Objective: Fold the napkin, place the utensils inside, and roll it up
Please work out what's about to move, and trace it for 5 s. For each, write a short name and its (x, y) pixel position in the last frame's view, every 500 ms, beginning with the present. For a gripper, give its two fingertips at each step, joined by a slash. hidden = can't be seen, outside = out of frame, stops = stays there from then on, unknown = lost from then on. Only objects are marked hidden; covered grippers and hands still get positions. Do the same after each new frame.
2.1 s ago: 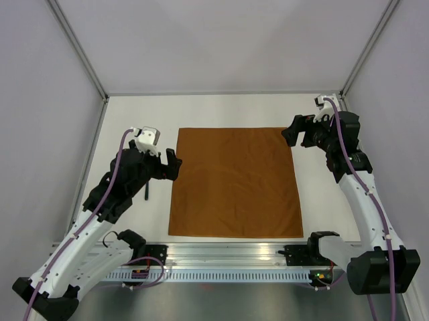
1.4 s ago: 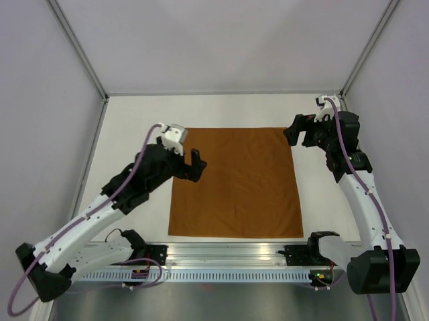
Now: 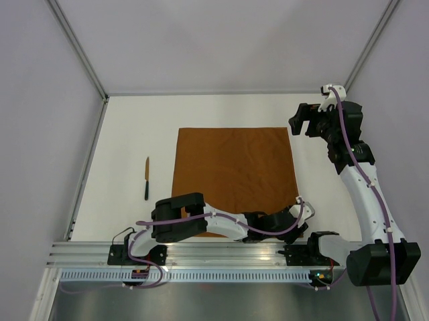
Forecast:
robot's left gripper: (297, 225)/(303, 234) (298, 229)/(301, 232) (300, 230)/(300, 230) (293, 218)/(293, 218) (290, 217)/(290, 218) (296, 222)/(298, 225) (303, 234)/(306, 240) (306, 235)/(306, 237) (306, 234)/(306, 235) (304, 230)/(304, 231) (301, 227)/(301, 227)

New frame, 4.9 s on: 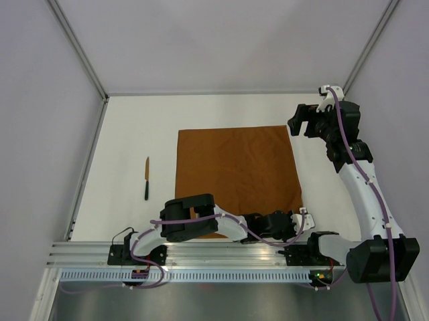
brown cloth napkin: (237, 184) (234, 182) (231, 180) (228, 178) (227, 178) (227, 178) (227, 178) (227, 178) (227, 178) (226, 177) (224, 175)
robot's left gripper: (302, 228)/(302, 228) (289, 215)/(289, 215) (277, 202)/(277, 202) (264, 196)/(265, 197) (268, 207)/(272, 213) (275, 212)/(281, 223) (271, 214)/(277, 224) (271, 215)/(274, 221) (273, 216)/(273, 216) (269, 208)/(269, 208) (249, 193)/(249, 193)

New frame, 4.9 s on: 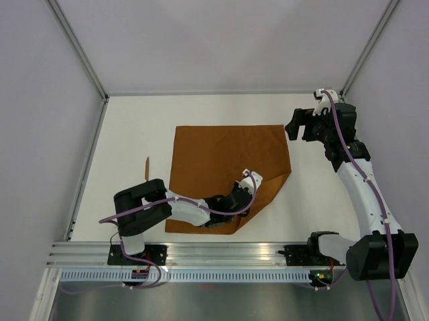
robot's left gripper: (251, 192)/(251, 192) (243, 193)/(247, 195) (246, 185)/(251, 187) (238, 194)/(244, 197) (239, 193)/(246, 196) (240, 192)/(245, 195) (243, 193)/(245, 194) stops

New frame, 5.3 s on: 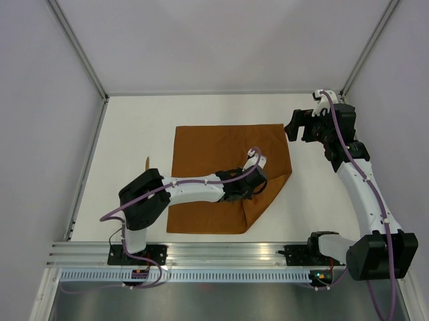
brown cloth napkin: (225, 175) (217, 169) (210, 163) (208, 162) (207, 160) stops
robot's left gripper: (246, 188)/(246, 188) (230, 157)/(230, 157) (212, 139)/(212, 139) (202, 134)/(202, 134) (195, 128)/(195, 128) (191, 126)/(191, 126) (186, 125)/(186, 125) (184, 124)/(184, 124) (183, 125)/(183, 125) (183, 123)/(183, 123) (178, 128)/(186, 127)

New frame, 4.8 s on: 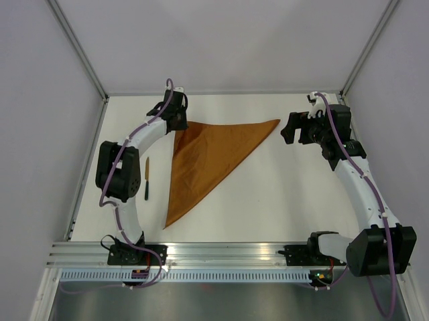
gold knife with dark handle: (147, 179) (147, 179) (147, 179) (147, 179) (149, 174) (150, 169) (165, 157) (196, 146) (212, 156) (225, 166) (224, 168)
robot's left gripper: (181, 126)/(184, 126) (174, 129)/(186, 128) (146, 167)/(157, 163) (143, 186)/(152, 182) (150, 181)/(152, 180) (152, 176)/(152, 176) (155, 164)/(155, 164) (209, 147)/(209, 147) (222, 159)/(222, 159) (221, 170)/(221, 170) (221, 174)/(221, 174)
robot's right gripper: (282, 131)/(303, 128) (282, 131)/(303, 128) (273, 143)/(292, 139) (272, 144)/(290, 140) (272, 144)/(290, 140) (272, 144)/(291, 140) (273, 144)/(291, 140) (274, 143)/(293, 139) stops

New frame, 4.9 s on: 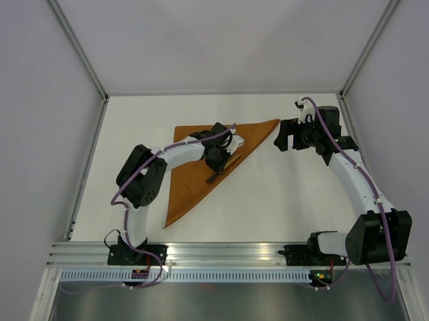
robot's left gripper: (221, 172)/(221, 172) (221, 172)/(221, 172) (223, 175)/(223, 175) (223, 175)/(223, 175) (222, 173)/(223, 173) (223, 172)/(224, 173) (222, 171)/(226, 174) (222, 170)/(227, 174) (218, 156)/(224, 159) (149, 126)/(160, 122) (144, 130)/(155, 126)
robot's right gripper: (275, 142)/(295, 138) (275, 141)/(295, 137) (275, 141)/(295, 137) (275, 141)/(295, 137) (275, 141)/(295, 137) (275, 141)/(295, 137) (275, 141)/(295, 137) (275, 141)/(295, 137) (273, 142)/(292, 137) (228, 188)/(236, 169) (197, 233)/(194, 209)

